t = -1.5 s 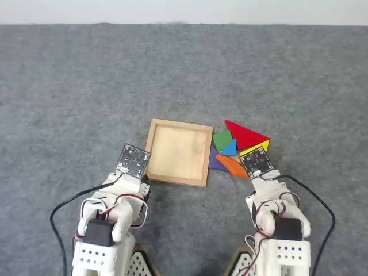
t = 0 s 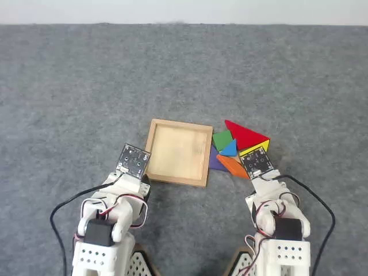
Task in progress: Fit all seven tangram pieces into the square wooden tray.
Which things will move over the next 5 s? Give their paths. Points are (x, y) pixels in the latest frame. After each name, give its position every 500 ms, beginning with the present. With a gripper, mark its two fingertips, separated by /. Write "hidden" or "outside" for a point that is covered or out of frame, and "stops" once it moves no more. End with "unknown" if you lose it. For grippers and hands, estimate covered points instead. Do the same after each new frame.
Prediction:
large yellow triangle: (254, 159) (254, 159) (254, 159) (255, 160) (255, 160) (256, 161) (258, 163) (260, 164) stops
orange parallelogram: (233, 166) (233, 166) (233, 166) (233, 166) (234, 166) (235, 167) (236, 169) (238, 171) stops
small tan triangle: (235, 159) (235, 159) (235, 159) (235, 158) (234, 157) (234, 156) (231, 155) (229, 155) stops
right gripper: (256, 179)/(261, 178) (259, 175)/(264, 173) (262, 171)/(266, 169) (257, 163)/(263, 162) (252, 155)/(259, 156) (248, 150)/(256, 151) (247, 154)/(257, 154) (245, 158)/(258, 157) (246, 159)/(262, 158) (251, 155)/(269, 156) (251, 151)/(272, 155)

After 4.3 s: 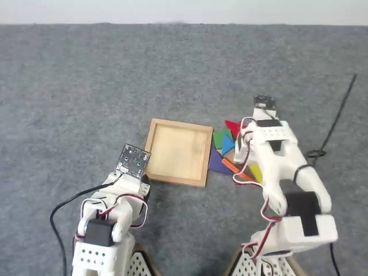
large yellow triangle: (262, 164) (262, 164) (262, 163) (265, 160) (266, 158) (266, 157) (267, 157) (258, 154) (232, 148) (206, 141) (187, 135)
right gripper: (249, 158)/(266, 157) (254, 152)/(274, 155) (247, 151)/(270, 154) (251, 151)/(273, 157) (253, 150)/(274, 159) (254, 149)/(273, 160) (255, 149)/(273, 160) (247, 148)/(264, 157) (221, 146)/(239, 147) (195, 144)/(214, 137) (183, 144)/(194, 127)

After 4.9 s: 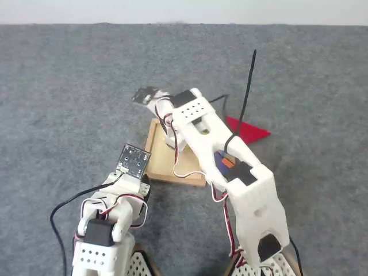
square wooden tray: (179, 152) (179, 152) (179, 152) (184, 151) (190, 149) (203, 146) (217, 143) (217, 143) (213, 143) (198, 140) (195, 139)
large yellow triangle: (189, 136) (182, 135) (181, 136) (186, 134) (191, 132) (205, 130) (220, 127) (220, 127) (216, 126) (200, 124) (197, 123)
large red triangle: (246, 132) (246, 132) (246, 132) (251, 132) (256, 131) (269, 130) (283, 129) (284, 128) (284, 128) (282, 126) (282, 126)
small blue triangle: hidden hidden (227, 145) (230, 147) (232, 148) (245, 148) (260, 146) hidden hidden hidden hidden
orange parallelogram: (239, 172) (239, 172) (239, 172) (239, 169) (240, 166) (247, 164) (257, 165) (260, 168) (261, 168) hidden (260, 170)
purple triangle: (217, 163) (217, 163) hidden hidden (232, 168) (241, 175) (252, 185) stops
right gripper: (183, 144)/(196, 128) (181, 146)/(187, 126) (191, 137)/(204, 121) (204, 139)/(217, 126) (216, 141)/(231, 131) (234, 138)/(249, 132) (251, 135)/(266, 132) (255, 143)/(270, 140) (251, 144)/(266, 141) (234, 135)/(250, 130) (251, 148)/(267, 144)

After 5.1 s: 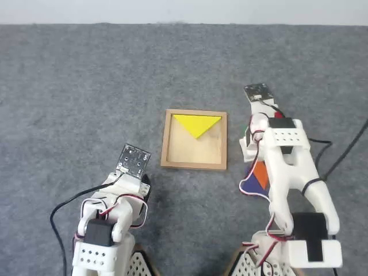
right gripper: (256, 152)/(273, 148) (271, 136)/(287, 126) (273, 133)/(288, 122) (274, 130)/(289, 119) (275, 129)/(290, 119) (270, 117)/(286, 107) (268, 114)/(285, 105) (272, 122)/(289, 113) (275, 125)/(291, 116) (271, 124)/(287, 114) (268, 130)/(282, 117)

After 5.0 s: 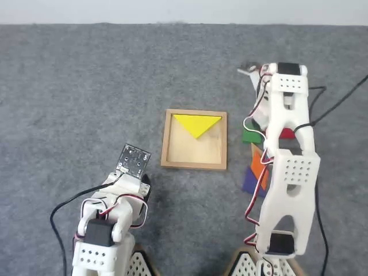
large red triangle: (280, 128) (278, 125) (275, 126) hidden hidden hidden (280, 123) (280, 123) (280, 123) (275, 120) (237, 118)
right gripper: (268, 130)/(282, 117) (274, 132)/(287, 119) (274, 137)/(287, 122) (272, 135)/(285, 121) (269, 131)/(283, 118) (261, 125)/(278, 114) (268, 128)/(283, 115) (267, 128)/(283, 115) (268, 127)/(283, 116) (263, 123)/(277, 113) (226, 122)/(240, 110)

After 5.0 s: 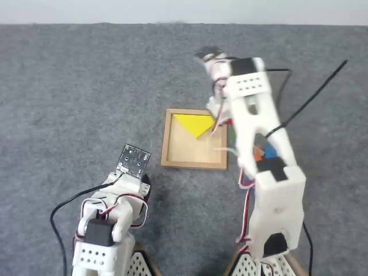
large red triangle: (237, 118) (216, 134) (212, 137) stops
right gripper: (226, 122)/(240, 110) (204, 139)/(220, 129) (198, 139)/(217, 133) (197, 138)/(217, 135) (199, 140)/(219, 138) (204, 147)/(223, 141) (207, 149)/(225, 140) (219, 149)/(236, 140) (247, 163)/(263, 154) (249, 169)/(265, 161) (258, 161)/(274, 154)

